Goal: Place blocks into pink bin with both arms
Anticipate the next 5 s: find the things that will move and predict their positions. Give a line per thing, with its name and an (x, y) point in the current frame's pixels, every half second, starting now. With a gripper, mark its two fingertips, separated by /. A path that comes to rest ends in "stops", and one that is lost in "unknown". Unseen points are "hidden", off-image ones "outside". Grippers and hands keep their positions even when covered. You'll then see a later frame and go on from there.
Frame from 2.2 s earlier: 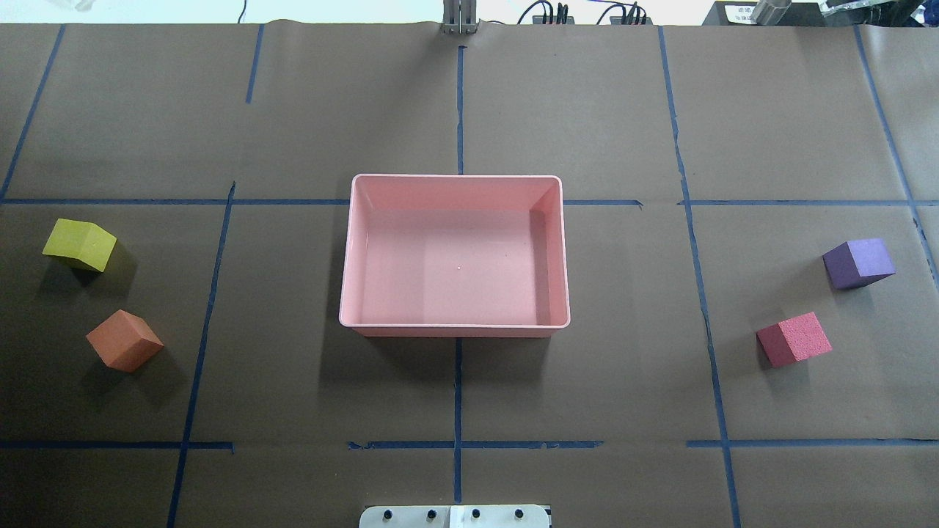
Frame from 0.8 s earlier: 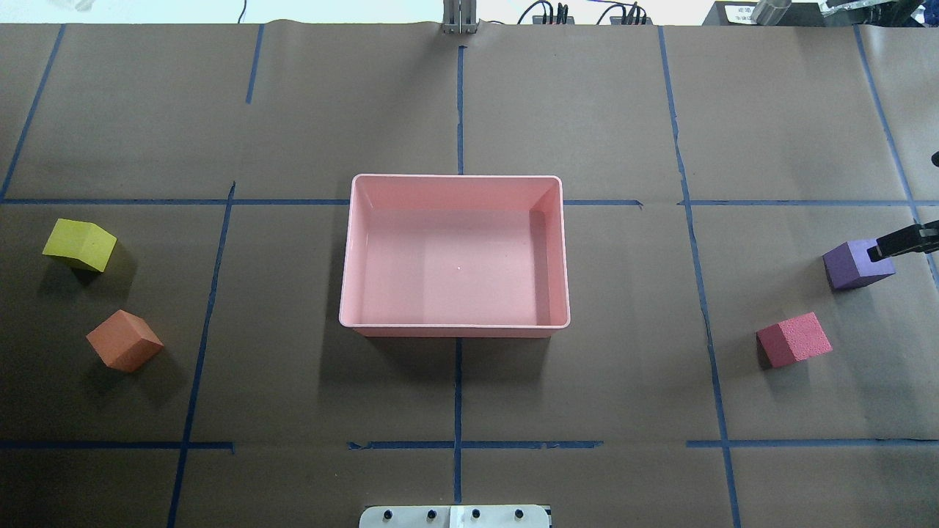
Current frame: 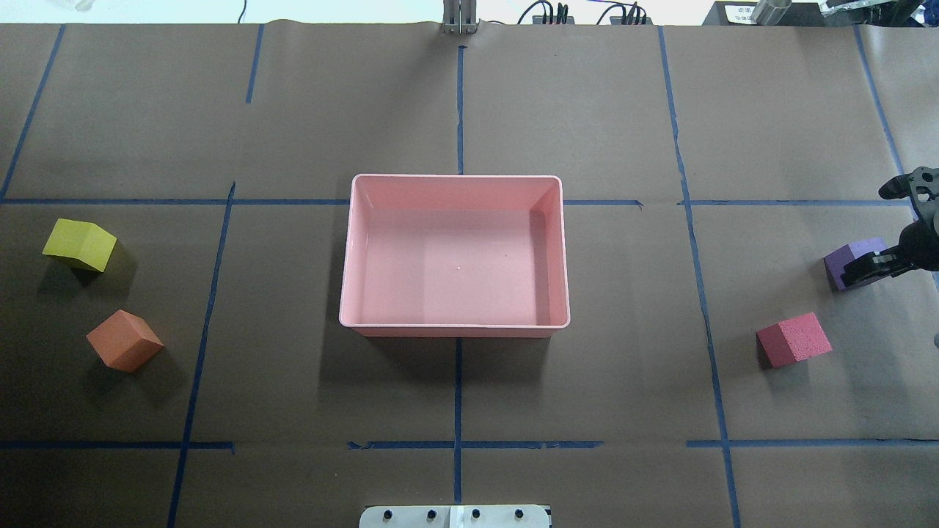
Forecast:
purple block: (857, 264) (841, 247) (720, 248) (596, 250) (498, 259) (468, 287) (445, 302) stops
yellow block: (79, 245) (79, 245) (79, 245) (79, 245) (79, 245) (79, 245) (79, 245) (79, 245) (79, 245) (94, 231) (130, 192)
robot's left gripper: outside outside outside outside outside outside outside/(48, 232) (31, 236)/(82, 242) (47, 245)/(98, 252) (72, 242)/(105, 247) (111, 197)/(141, 201)
robot's right gripper: (843, 280)/(889, 271) (822, 262)/(853, 255) (731, 207)/(765, 205) (584, 205)/(623, 212) (476, 254)/(518, 264) (463, 245)/(525, 258) (506, 222)/(568, 231) (520, 222)/(582, 231) (527, 225)/(588, 233) (530, 225)/(591, 234) (553, 215)/(615, 220)

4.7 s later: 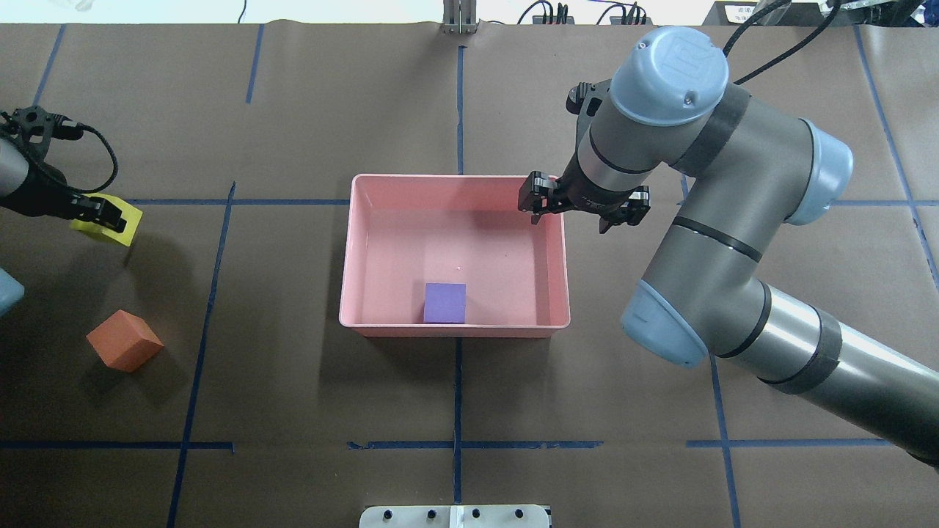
yellow block: (107, 219) (152, 167) (233, 164) (368, 227) (433, 255) (420, 253) stops
red block: hidden hidden (794, 340) (794, 340) (794, 340) (794, 340) (794, 340) (790, 338) (745, 305) (678, 264) (581, 256)
robot's left gripper: (91, 223)/(119, 228) (135, 171)/(168, 175) (249, 178)/(284, 177) (359, 230)/(397, 227) (366, 232)/(426, 226) (365, 233)/(426, 226) (361, 236)/(420, 231) (358, 238)/(417, 233) (311, 243)/(370, 251) (208, 240)/(264, 264) (121, 263)/(171, 291)
robot's right gripper: (533, 221)/(594, 229) (596, 216)/(658, 214) (712, 237)/(773, 222) (778, 268)/(834, 251) (795, 286)/(847, 272) (772, 308)/(823, 299) (772, 345)/(822, 333) (771, 354)/(806, 345) (741, 330)/(774, 322) (646, 277)/(684, 276) (536, 255)/(576, 260)

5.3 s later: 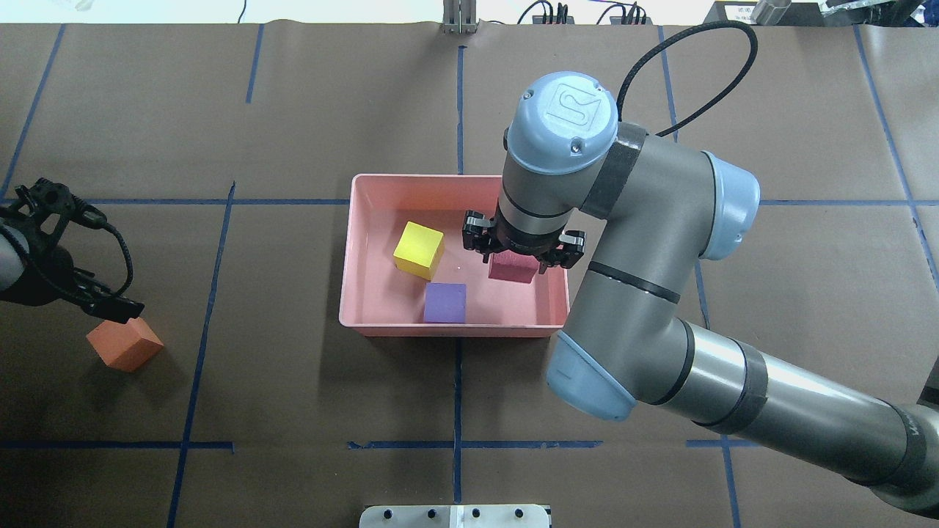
red block: (514, 260) (490, 293) stops
orange block: (125, 340) (125, 340) (125, 340) (125, 340) (125, 340) (127, 331) (135, 332) (144, 297) (195, 251) (336, 221) (428, 224)
robot's left gripper: (94, 279)/(142, 307) (75, 289)/(119, 322) (76, 296)/(116, 331) (84, 309)/(122, 342) (99, 315)/(137, 347) (109, 325)/(144, 357) (120, 335)/(145, 358) (127, 292)/(153, 310) (196, 229)/(232, 238) (328, 222)/(369, 223) (447, 231)/(489, 230)
robot's right gripper: (497, 258)/(539, 265) (482, 259)/(544, 270) (488, 261)/(551, 272) (496, 264)/(558, 275) (500, 266)/(562, 277) (502, 267)/(564, 278) (501, 266)/(564, 277) (518, 252)/(582, 259) (605, 233)/(670, 229) (738, 208)/(799, 193) (881, 220)/(937, 197)

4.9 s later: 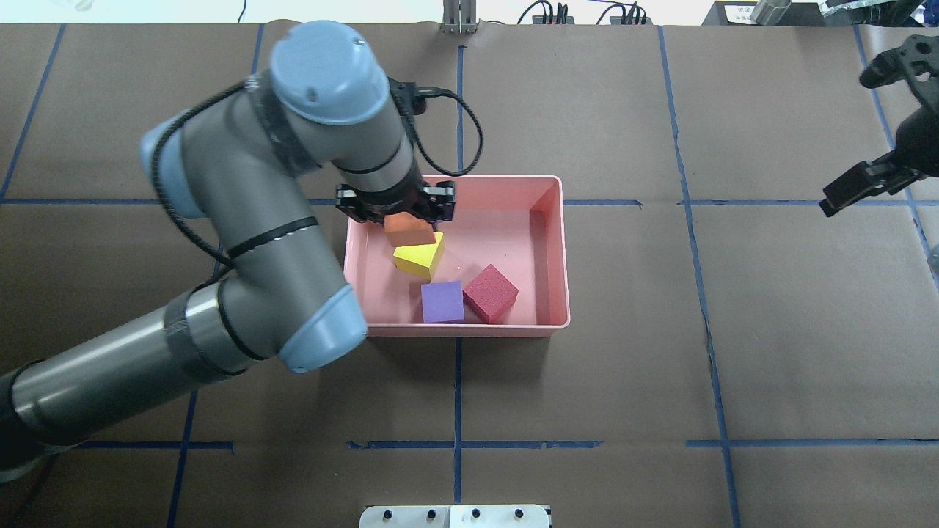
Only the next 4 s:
orange block: (411, 224) (513, 224) stops
robot's left gripper: (435, 230)/(476, 228) (401, 219)/(462, 222) (216, 176)/(273, 193) outside/(26, 180) outside outside stops
robot's right gripper: (862, 216)/(919, 193) outside outside outside outside stops

